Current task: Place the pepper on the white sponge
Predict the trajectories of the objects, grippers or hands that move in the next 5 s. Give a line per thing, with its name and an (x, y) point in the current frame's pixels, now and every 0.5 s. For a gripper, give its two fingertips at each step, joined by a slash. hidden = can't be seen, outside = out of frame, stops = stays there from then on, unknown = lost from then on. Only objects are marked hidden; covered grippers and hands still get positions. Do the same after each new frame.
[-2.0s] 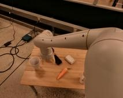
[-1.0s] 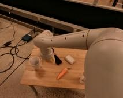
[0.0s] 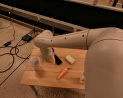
robot's right gripper: (43, 64)/(55, 63) (43, 64)/(55, 63) (43, 64)/(55, 63) (43, 64)/(55, 63) (43, 64)/(55, 63) (45, 64)/(57, 63) (52, 64)/(64, 65) (58, 66)/(69, 69) (59, 69)/(70, 72) (59, 70)/(69, 73) (60, 71)/(70, 73)

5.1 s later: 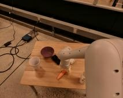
orange pepper: (62, 73) (63, 74) (63, 72) (64, 67) (65, 62) (67, 59) (69, 58) (71, 58) stops
robot's right gripper: (60, 71)/(70, 73) (63, 71)/(67, 72) (65, 69)/(65, 69) (64, 65)/(65, 65) (64, 60)/(65, 60) (67, 56)/(67, 56) (69, 56)/(70, 56) (71, 57)/(72, 57) (67, 57)/(75, 58) (66, 57)/(76, 57) (66, 56)/(76, 56)

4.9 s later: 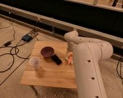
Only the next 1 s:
robot's right gripper: (66, 56)/(76, 57) (63, 53)/(73, 55) (61, 55)/(72, 57)

